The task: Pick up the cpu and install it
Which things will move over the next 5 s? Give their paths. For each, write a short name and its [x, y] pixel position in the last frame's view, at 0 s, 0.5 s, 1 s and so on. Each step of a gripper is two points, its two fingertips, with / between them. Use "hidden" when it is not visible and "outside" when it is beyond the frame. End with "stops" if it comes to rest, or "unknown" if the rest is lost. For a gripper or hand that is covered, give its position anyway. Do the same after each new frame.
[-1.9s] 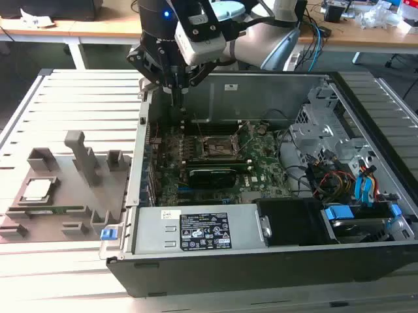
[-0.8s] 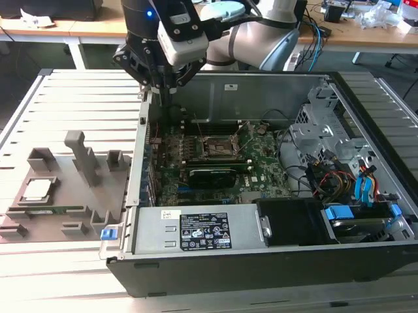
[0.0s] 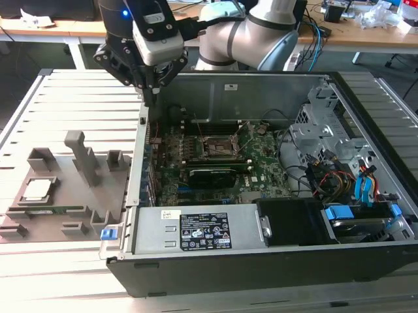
gripper: [151, 114]/[151, 114] [142, 114]/[141, 114] [135, 114]/[135, 114] [129, 114]/[129, 114] [122, 114]/[122, 114] [118, 114]/[117, 114] [112, 114]/[112, 114] [108, 114]/[107, 114] [100, 114]/[100, 114] [96, 114]/[95, 114] [90, 114]/[90, 114]

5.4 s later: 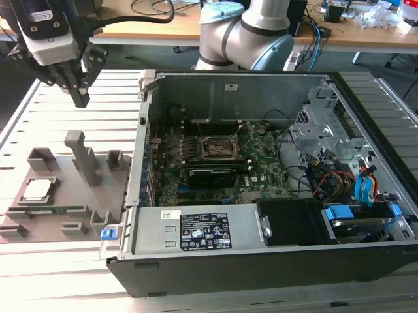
gripper: [86, 114]/[86, 114] [79, 114]/[78, 114] [71, 114]/[71, 114] [64, 114]/[64, 114] [59, 114]/[58, 114] [53, 115]/[53, 115] [48, 115]/[48, 115] [44, 115]/[44, 115] [40, 115]/[39, 115] [37, 115]/[36, 115] [33, 115]/[33, 115]

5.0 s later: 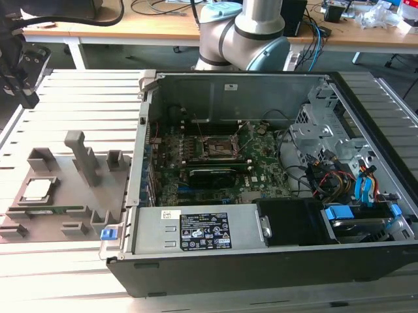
gripper: [33, 115]/[33, 115] [28, 115]/[28, 115] [24, 115]/[24, 115] [21, 116]/[20, 116] [18, 116]/[18, 116] [16, 117]/[16, 117] [15, 117]/[15, 117] [14, 118]/[14, 118] stops

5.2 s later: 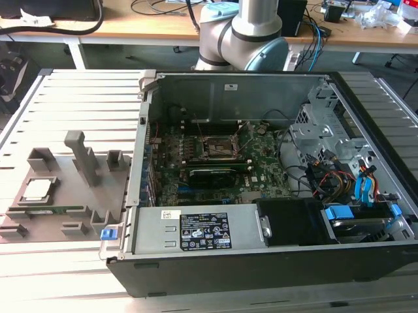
gripper: [13, 121]/[12, 121] [8, 125]/[8, 125] [6, 126]/[6, 126] [6, 126]/[6, 126] [6, 126]/[6, 126] [6, 126]/[6, 126] [7, 127]/[6, 127] [17, 127]/outside [22, 126]/outside [21, 128]/outside [22, 128]/outside

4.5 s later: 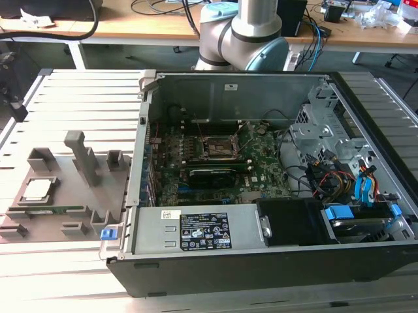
gripper: [21, 128]/outside [22, 128]/outside [24, 131]/outside [26, 134]/outside [27, 136]/outside [28, 137]/outside [29, 139]/outside [30, 140]/outside [30, 141]/outside stops

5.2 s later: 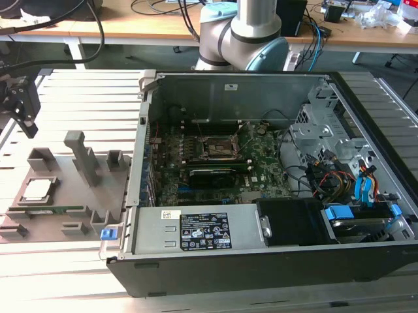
gripper: [32, 144]/outside [33, 145]/[0, 146] [36, 149]/[4, 150] [36, 150]/[5, 151] [37, 151]/[6, 153] [38, 152]/[7, 154] [39, 153]/[7, 155] [39, 154]/[8, 156] [40, 156]/[9, 157] stops

